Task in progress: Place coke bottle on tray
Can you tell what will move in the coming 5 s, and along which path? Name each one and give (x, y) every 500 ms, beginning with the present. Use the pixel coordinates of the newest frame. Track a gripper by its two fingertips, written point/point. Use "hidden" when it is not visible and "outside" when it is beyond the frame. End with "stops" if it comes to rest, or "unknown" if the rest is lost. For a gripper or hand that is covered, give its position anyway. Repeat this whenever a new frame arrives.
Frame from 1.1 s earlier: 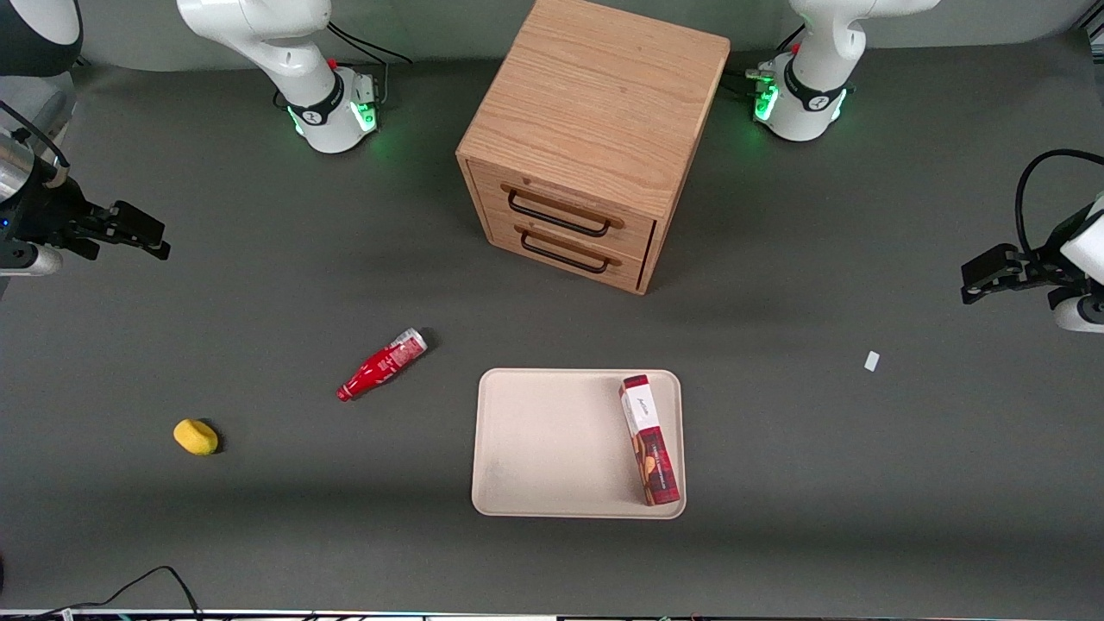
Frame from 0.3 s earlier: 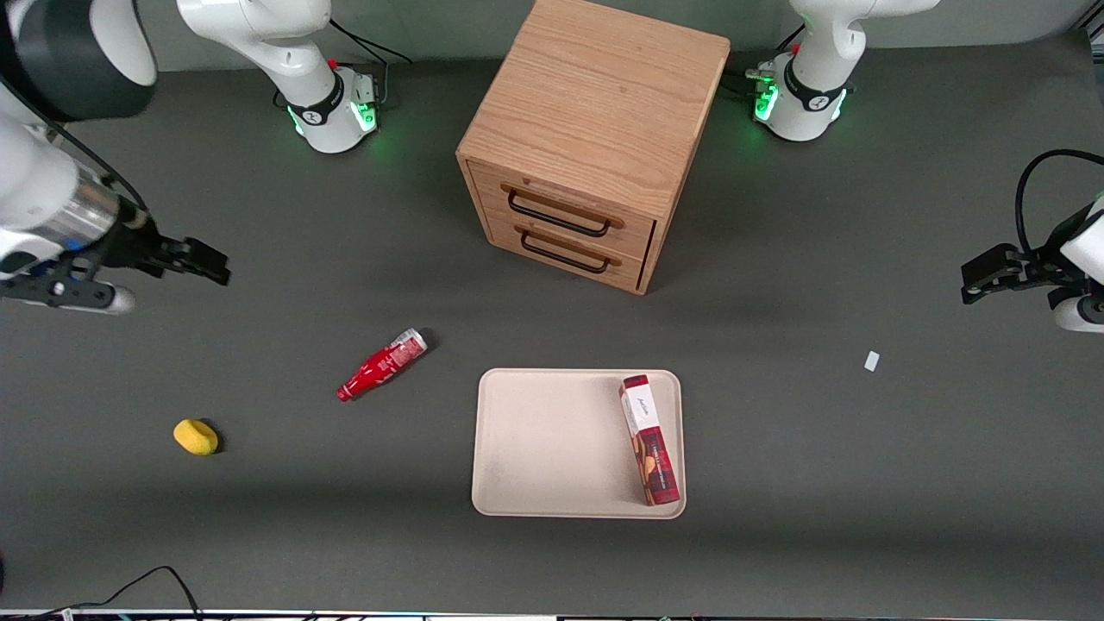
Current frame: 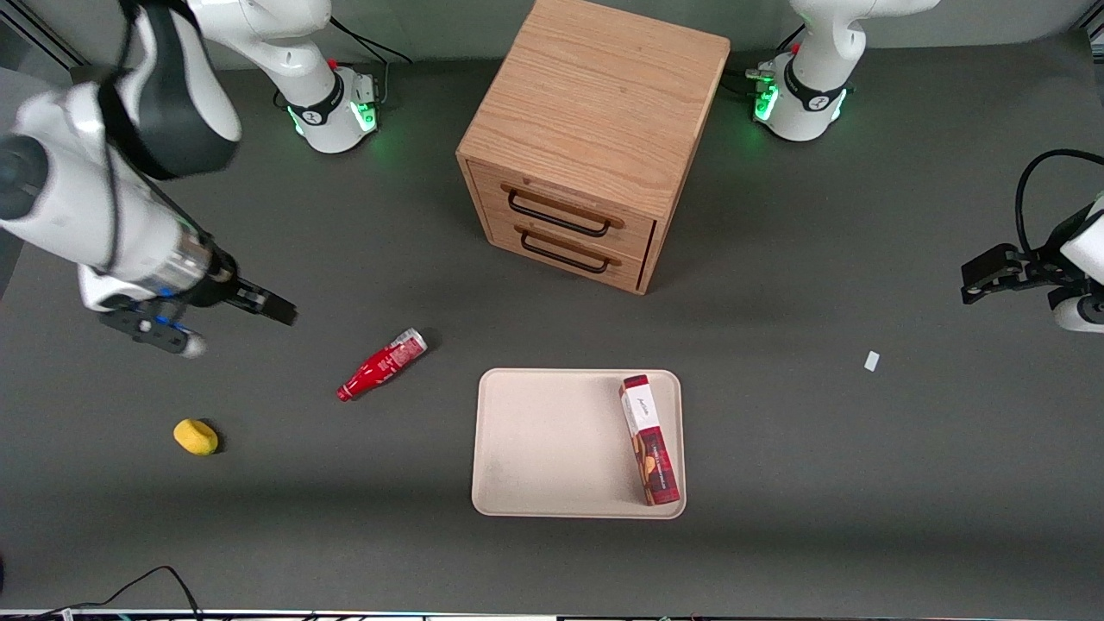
red coke bottle: (383, 364) (383, 364) (383, 364) (382, 366) (375, 376) (354, 403) (423, 416) (484, 428) (501, 436) stops
gripper: (243, 299)/(292, 319) (356, 332)/(389, 364) (379, 341)/(405, 374) (385, 345)/(406, 372) (382, 363)/(397, 381) (356, 387)/(381, 400) (408, 404)/(439, 403) (476, 416)/(505, 411) (492, 426)/(518, 422) (481, 431)/(520, 427) (471, 438)/(517, 433)

